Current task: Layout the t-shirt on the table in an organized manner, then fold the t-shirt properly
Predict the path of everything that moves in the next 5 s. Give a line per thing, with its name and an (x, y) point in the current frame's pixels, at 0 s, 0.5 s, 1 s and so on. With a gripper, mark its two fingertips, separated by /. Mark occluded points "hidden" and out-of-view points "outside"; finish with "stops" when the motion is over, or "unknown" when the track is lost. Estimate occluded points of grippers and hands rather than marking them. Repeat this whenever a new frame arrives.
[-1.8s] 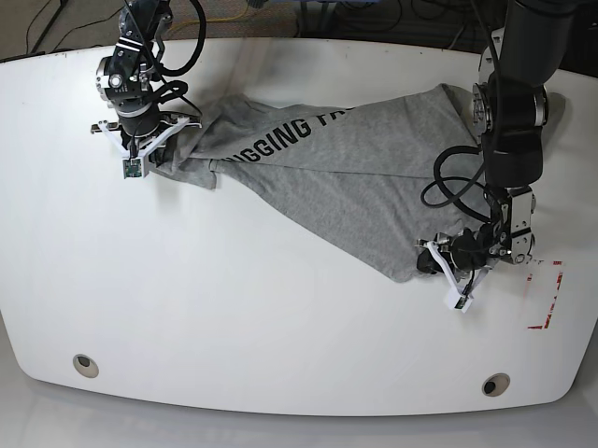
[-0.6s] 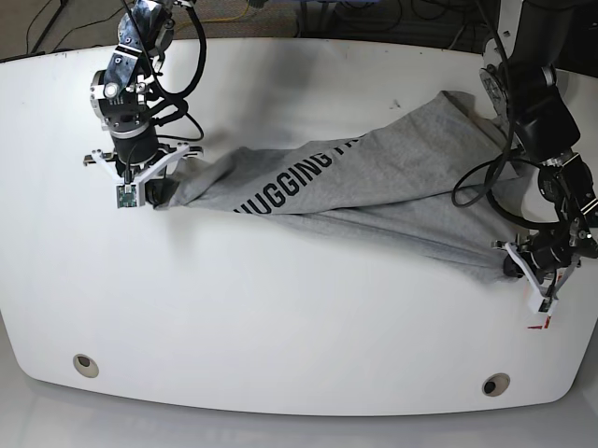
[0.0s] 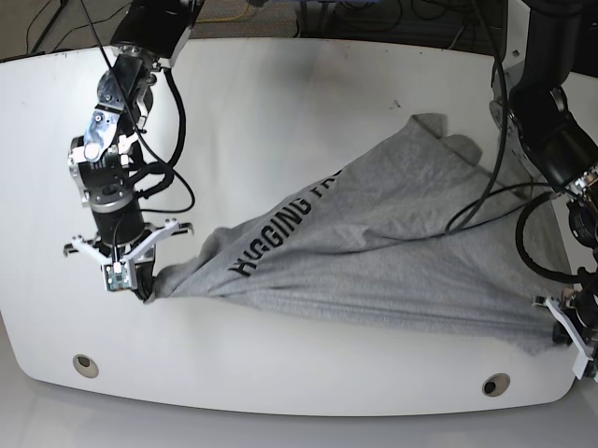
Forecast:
grey t-shirt: (404, 247) (388, 333) (380, 412) (369, 424) (368, 373) (361, 313) (355, 253) (360, 224) (368, 202) (371, 194) (375, 185)
robot's left gripper: (563, 351)/(561, 351) outside outside outside outside (576, 327)/(574, 327) (570, 228)/(568, 228) (574, 167)/(573, 167) (571, 133)/(569, 132) (570, 123)/(568, 123) (581, 108)/(579, 107)
robot's right gripper: (140, 305)/(139, 305) (119, 405)/(117, 405) outside outside (100, 430)/(98, 431) (120, 303)/(119, 303) (159, 214)/(158, 214) (179, 160)/(178, 160) (192, 123)/(191, 124) (194, 108)/(193, 108) (196, 96)/(195, 97)

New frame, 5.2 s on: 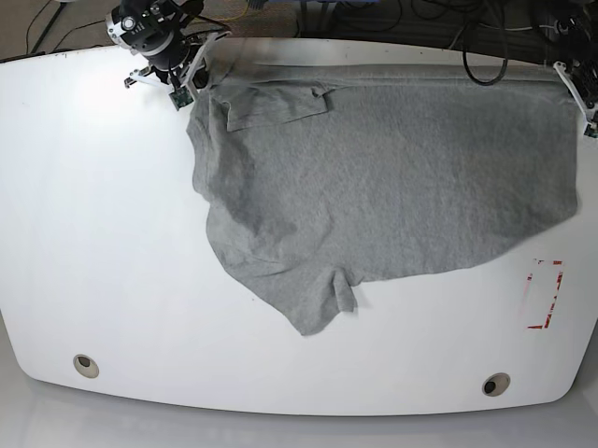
grey t-shirt: (378, 180) (380, 180) (382, 181) (383, 181) (386, 176) stops
robot's left gripper: (578, 95)/(576, 95) (567, 99)/(566, 99) (572, 104)/(570, 103) (574, 106)/(572, 106) (575, 115)/(573, 114) stops
robot's right gripper: (195, 87)/(194, 88) (189, 89)/(188, 89) (189, 104)/(188, 105) (190, 110)/(189, 111) (187, 107)/(179, 110) (219, 101)/(167, 119) (230, 106)/(185, 116) (233, 95)/(195, 98) (251, 110)/(218, 114) (269, 109)/(237, 114) (260, 100)/(241, 103)

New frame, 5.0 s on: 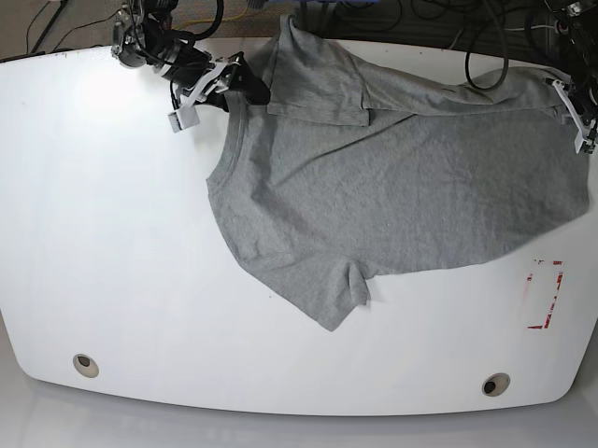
grey t-shirt: (388, 172) (376, 174) (365, 176) (343, 183) (327, 188) (317, 191) stops
robot's left gripper: (574, 114)/(573, 113) (574, 114)/(573, 113) (556, 135)/(554, 134) (523, 156)/(522, 155) (496, 160)/(494, 159) (497, 160)/(495, 159) (498, 162)/(496, 161) (498, 162)/(497, 161) (502, 161)/(500, 160) stops
robot's right gripper: (260, 100)/(241, 103) (243, 93)/(242, 94) (205, 110)/(204, 110) (162, 134)/(160, 134) (140, 142)/(139, 143) (140, 142)/(138, 143) (127, 137)/(96, 144) (144, 139)/(106, 153) (167, 127)/(133, 136) (189, 127)/(157, 136) (197, 126)/(165, 134)

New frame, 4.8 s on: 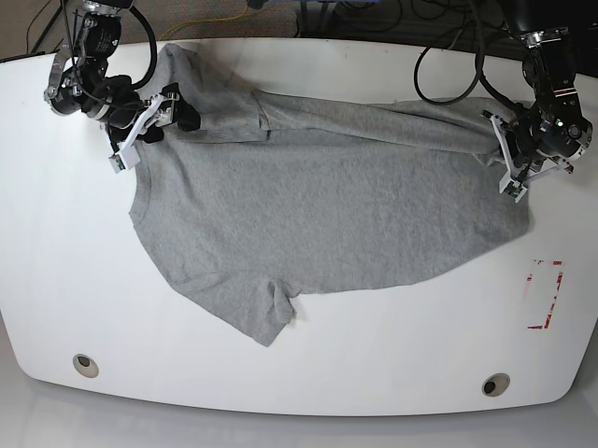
robot's left gripper: (504, 159)/(502, 158) (504, 160)/(502, 159) (504, 160)/(502, 159) (504, 160)/(502, 159) (504, 160)/(502, 159) (503, 160)/(502, 159) (503, 159)/(502, 158) (503, 151)/(501, 150) (510, 128)/(509, 127) (522, 127)/(520, 126) (519, 150)/(517, 149)
robot's right gripper: (194, 128)/(163, 136) (207, 124)/(182, 132) (207, 123)/(187, 129) (202, 123)/(183, 130) (196, 126)/(194, 127) (202, 121)/(189, 125) (194, 122)/(193, 122) (195, 122)/(194, 122) (184, 108)/(184, 109) (166, 134)/(166, 135) (178, 143)/(178, 144)

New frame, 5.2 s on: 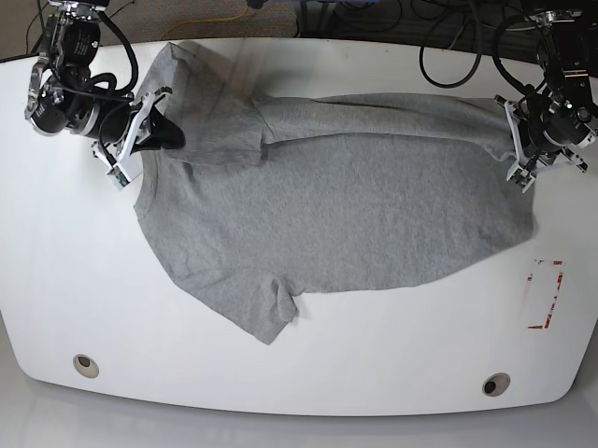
robot's left gripper: (520, 156)/(518, 155) (524, 172)/(522, 170) (528, 175)/(526, 174) (514, 179)/(513, 178) (521, 181)/(519, 179) (535, 200)/(510, 180) (559, 216)/(530, 200) outside/(568, 196) outside/(576, 185) outside/(574, 177) outside/(570, 165)
robot's right gripper: (181, 146)/(180, 146) (185, 164)/(184, 165) (193, 178)/(192, 178) (200, 184)/(200, 184) (199, 174)/(176, 190) (188, 163)/(151, 192) (180, 115)/(142, 136) (179, 104)/(141, 124) (192, 99)/(154, 120) (185, 116)/(165, 124) (172, 116)/(167, 118)

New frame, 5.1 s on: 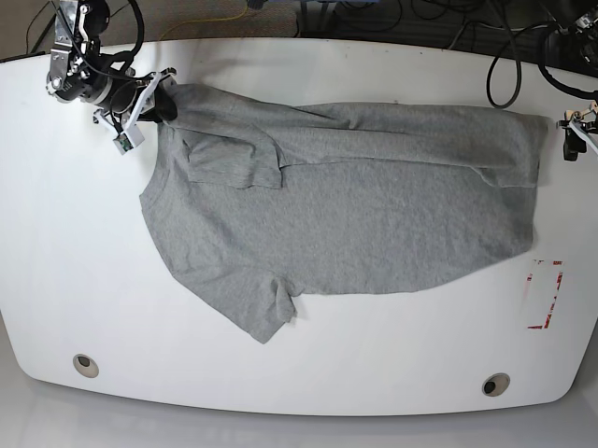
grey t-shirt: (327, 194) (324, 193) (324, 192) (324, 188) (321, 175) (319, 163) (318, 157) stops
robot's left gripper: (596, 168)/(566, 164) (565, 160)/(537, 156) (539, 148)/(518, 142) (532, 140)/(529, 139) (532, 122)/(529, 120) (527, 101)/(524, 100) (531, 96)/(526, 93) (541, 104)/(525, 96) (550, 126)/(527, 113) (573, 157)/(548, 147) (583, 211)/(557, 203)
robot's right gripper: (171, 115)/(166, 117) (169, 114)/(164, 116) (168, 114)/(164, 116) (159, 114)/(156, 116) (140, 104)/(137, 106) (145, 79)/(141, 81) (144, 74)/(141, 77) (144, 75)/(140, 78) (151, 82)/(119, 105) (126, 117)/(91, 140) (132, 190)/(96, 208)

